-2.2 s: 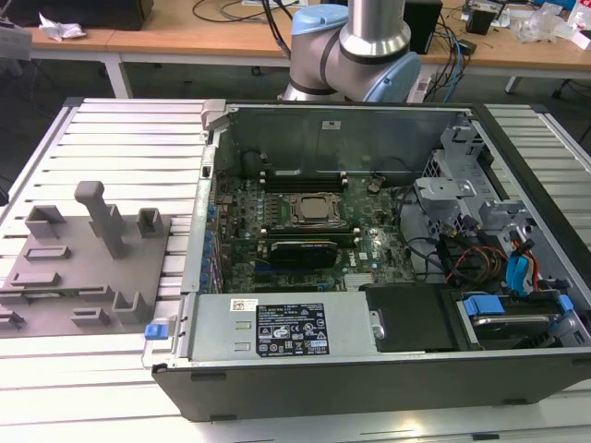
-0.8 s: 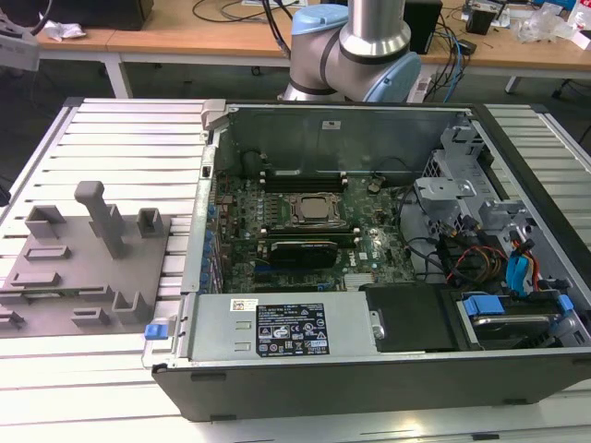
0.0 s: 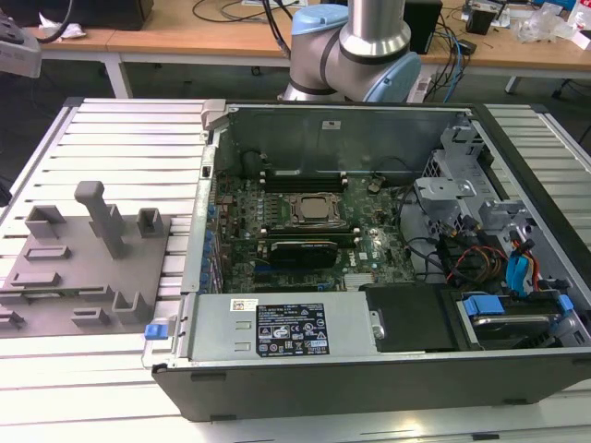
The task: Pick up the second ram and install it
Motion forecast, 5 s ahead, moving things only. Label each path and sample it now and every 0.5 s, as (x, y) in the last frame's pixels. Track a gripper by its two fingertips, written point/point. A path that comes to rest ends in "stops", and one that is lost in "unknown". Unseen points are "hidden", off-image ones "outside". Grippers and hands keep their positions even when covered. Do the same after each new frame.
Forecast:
black two-finger gripper: (0, 212)/(9, 198) (1, 212)/(11, 196) (2, 211)/(12, 194) (5, 213)/(15, 195) (7, 218)/(18, 199) (10, 221)/(20, 203) (12, 224)/(22, 206) (14, 226)/(24, 208) (16, 229)/(25, 211) (17, 232)/(27, 213) (19, 234)/(29, 216)

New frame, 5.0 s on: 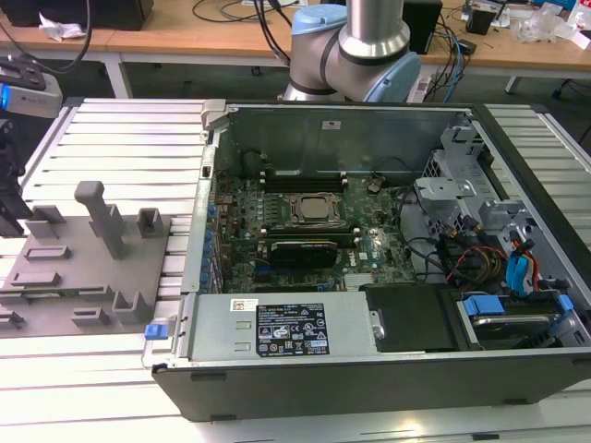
black two-finger gripper: (19, 234)/(29, 216) (21, 236)/(31, 218) (23, 237)/(31, 219) (24, 239)/(33, 221) (26, 241)/(34, 224) (27, 243)/(36, 226) (29, 245)/(38, 228) (31, 247)/(39, 230) (32, 249)/(40, 232) (34, 251)/(42, 234) (35, 252)/(44, 236)

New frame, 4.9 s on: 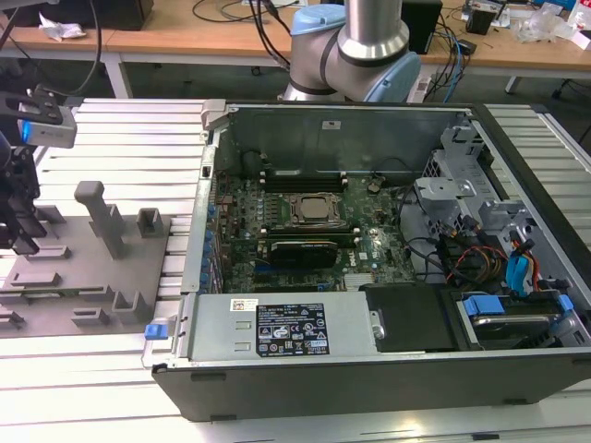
black two-finger gripper: (35, 252)/(43, 235) (37, 255)/(45, 238) (38, 257)/(46, 240) (39, 262)/(47, 244) (39, 266)/(47, 249) (38, 269)/(46, 252) (38, 271)/(47, 254) (40, 273)/(48, 257) (41, 275)/(50, 258) (43, 277)/(51, 260) (45, 280)/(53, 262)

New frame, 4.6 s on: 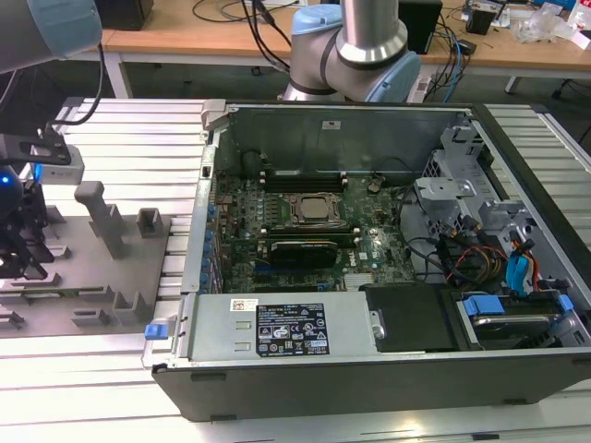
black two-finger gripper: (43, 278)/(52, 260) (45, 280)/(53, 263) (47, 282)/(54, 265) (48, 284)/(55, 267) (49, 289)/(57, 272) (50, 293)/(58, 277) (50, 298)/(58, 281) (51, 301)/(60, 284) (52, 303)/(60, 286) stops

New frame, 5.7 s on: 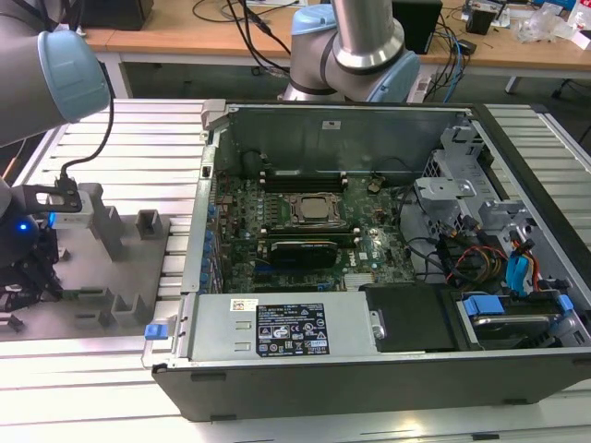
green RAM stick: (53, 295) (52, 294) (51, 294) (51, 293) (50, 290) (48, 288) (47, 286) (46, 284) (45, 283) (44, 281) (43, 278)
black two-finger gripper: (56, 298)/(57, 293) (56, 297)/(57, 293) (55, 296)/(56, 292) (55, 296)/(56, 291) (53, 293)/(54, 288) (51, 291)/(52, 286) (49, 288)/(50, 284) (48, 286)/(49, 282) (46, 285)/(47, 280) (45, 282)/(45, 278) (43, 280)/(44, 275)

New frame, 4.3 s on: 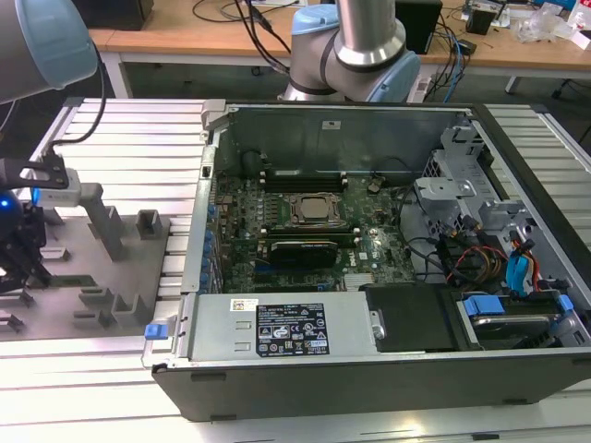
green RAM stick: (44, 281) (43, 279) (42, 277) (34, 265) (29, 259) (27, 256) (23, 248) (18, 241) (14, 233) (10, 226) (8, 221)
black two-finger gripper: (45, 283)/(46, 279) (44, 281)/(44, 276) (42, 279)/(42, 274) (31, 266)/(32, 262) (25, 259)/(26, 255) (22, 256)/(23, 251) outside outside outside outside outside

